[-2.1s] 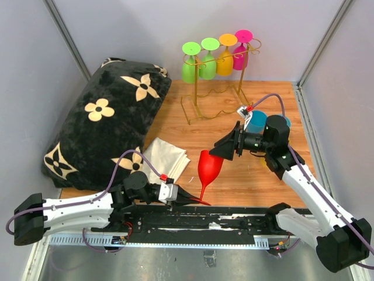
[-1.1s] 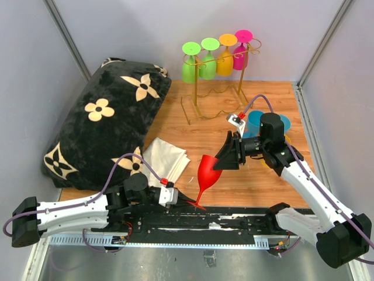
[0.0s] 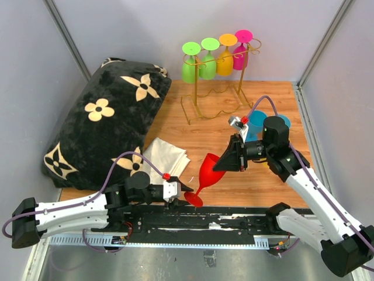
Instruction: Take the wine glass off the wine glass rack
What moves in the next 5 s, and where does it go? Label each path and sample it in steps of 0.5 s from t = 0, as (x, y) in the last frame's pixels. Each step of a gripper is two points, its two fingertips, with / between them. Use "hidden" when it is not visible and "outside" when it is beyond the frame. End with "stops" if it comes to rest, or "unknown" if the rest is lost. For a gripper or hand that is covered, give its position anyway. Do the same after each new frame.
red wine glass: (208, 175) (218, 166) (243, 156) (252, 151) (253, 148) stops
robot's left gripper: (193, 191)/(194, 203) (191, 178)/(195, 203) (177, 156)/(191, 175) (169, 152)/(186, 167) (170, 154)/(186, 170) (170, 155)/(187, 171) (171, 155)/(187, 171) (171, 155)/(188, 171) (173, 156)/(189, 171) (175, 142)/(194, 148) (168, 147)/(185, 151)
robot's right gripper: (213, 168)/(213, 168) (216, 162)/(216, 161) (240, 146)/(241, 146) (245, 143)/(246, 143) (246, 139)/(247, 139) (246, 138)/(247, 138) (247, 140)/(250, 140) (247, 138)/(256, 138) (246, 137)/(260, 137) (230, 117)/(247, 118) (218, 87)/(237, 88)

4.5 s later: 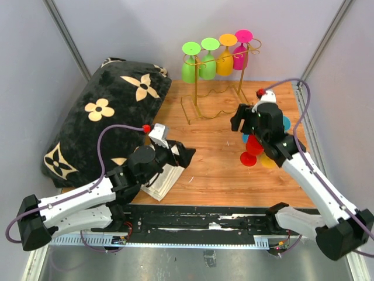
robot's left gripper: (176, 142)/(195, 148) (168, 147)/(185, 151) (166, 148)/(183, 153) (162, 148)/(180, 153) (161, 149)/(179, 154) (160, 148)/(178, 153) (160, 149)/(178, 153) (160, 149)/(178, 153) (160, 149)/(178, 153) (156, 149)/(174, 152) (149, 148)/(167, 151)
robot's right gripper: (232, 119)/(248, 120) (218, 89)/(237, 90) (204, 65)/(223, 69) (196, 60)/(214, 67) (195, 62)/(213, 68) (195, 62)/(214, 68) (198, 62)/(217, 66) (204, 66)/(223, 68) (203, 71)/(222, 71) (196, 105)/(217, 102) (187, 125)/(206, 125)

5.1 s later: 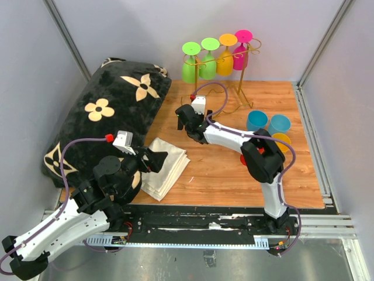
green wine glass: (190, 64) (190, 64) (191, 66) (198, 75) (201, 78) (202, 78) (202, 78) (202, 78) (202, 78) (200, 77) (196, 72)
gold wire glass rack: (220, 87) (220, 87) (221, 88) (226, 90) (228, 92) stops
green wine glass: (209, 60) (209, 60) (210, 61) (215, 67) (217, 69) stops
orange wine glass: (226, 56) (226, 56) (227, 57) (230, 60) stops
robot's left gripper: (148, 148)/(167, 151) (148, 148)/(166, 152) (148, 148)/(166, 152) (149, 149)/(167, 152) (153, 150)/(171, 153) (169, 130)/(187, 134) (180, 75)/(195, 73) (189, 64)/(201, 59) (193, 63)/(201, 59) (197, 60)/(198, 59) (198, 57)/(199, 56)
robot's right gripper: (184, 122)/(203, 124) (188, 115)/(205, 120) (194, 122)/(211, 127) (206, 132)/(224, 135) (212, 142)/(230, 144) (201, 138)/(221, 135) (214, 144)/(231, 135) (236, 158)/(253, 146) (242, 156)/(262, 147) stops

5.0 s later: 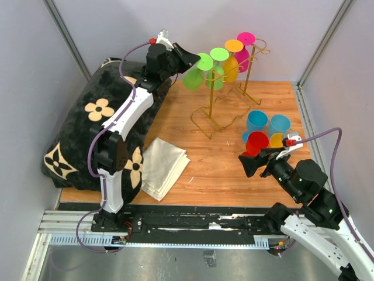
green wine glass: (196, 73) (196, 70) (194, 67) (194, 65) (191, 66) (181, 72) (174, 87) (182, 126) (188, 160) (193, 164) (198, 159)
robot's left gripper: (198, 57)/(199, 56) (196, 53)/(197, 53) (193, 50)/(193, 50) (191, 48)/(191, 48) (188, 49)/(189, 49) (175, 62)/(175, 61) (170, 75)/(171, 75) (186, 143)/(187, 143) (184, 158)/(184, 158) (190, 163)/(190, 164) (192, 168)/(193, 173)
robot's right gripper: (240, 154)/(260, 148) (241, 154)/(261, 149) (242, 153)/(263, 149) (243, 154)/(264, 150) (243, 153)/(264, 150) (239, 154)/(259, 150) (236, 153)/(256, 148) (210, 154)/(223, 144) (199, 167)/(203, 161) (198, 165)/(198, 164) (204, 163)/(204, 163)

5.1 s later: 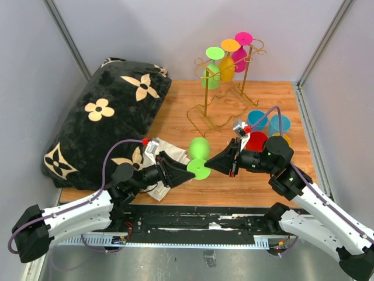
green wine glass: (199, 157) (202, 157) (205, 166) (211, 175) (210, 176) (209, 178) (209, 180) (210, 179) (216, 172) (235, 165) (257, 171)
robot's left gripper: (193, 169)/(195, 174) (201, 175)/(201, 175) (205, 196)/(205, 196) (206, 203)/(206, 203) (201, 202)/(201, 202) (199, 200)/(199, 201) (196, 200)/(196, 201) (195, 194)/(195, 201) (195, 185)/(199, 208) (195, 181)/(203, 206) (182, 168)/(197, 186)
robot's right gripper: (205, 163)/(205, 163) (208, 168)/(209, 163) (227, 154)/(236, 147) (223, 154)/(237, 146) (216, 160)/(221, 151) (210, 167)/(212, 161) (208, 171)/(208, 169) (211, 173)/(211, 173) (216, 170)/(217, 170) (236, 160)/(237, 159) (252, 166)/(253, 166)

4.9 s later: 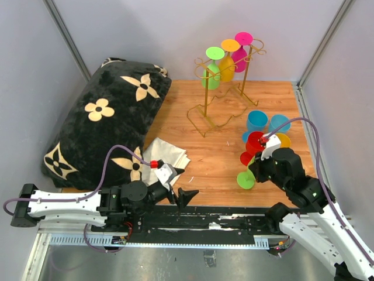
green wine glass: (255, 170) (265, 170) (271, 167) (271, 166) (272, 169) stops
robot's left gripper: (184, 170)/(199, 189) (174, 164)/(191, 176) (177, 166)/(193, 179) (177, 166)/(193, 179) (177, 166)/(194, 179) (177, 166)/(193, 179) (180, 160)/(197, 172) (178, 122)/(196, 128) (181, 77)/(196, 77) (188, 42)/(201, 38) (192, 56)/(202, 48)
robot's right gripper: (250, 166)/(251, 165) (267, 164)/(267, 164) (263, 161)/(264, 161) (265, 161)/(266, 161) (264, 161)/(265, 161) (263, 160)/(269, 161) (256, 151)/(272, 151) (246, 143)/(265, 142) (245, 149)/(264, 147) (243, 154)/(261, 151) (243, 155)/(260, 154)

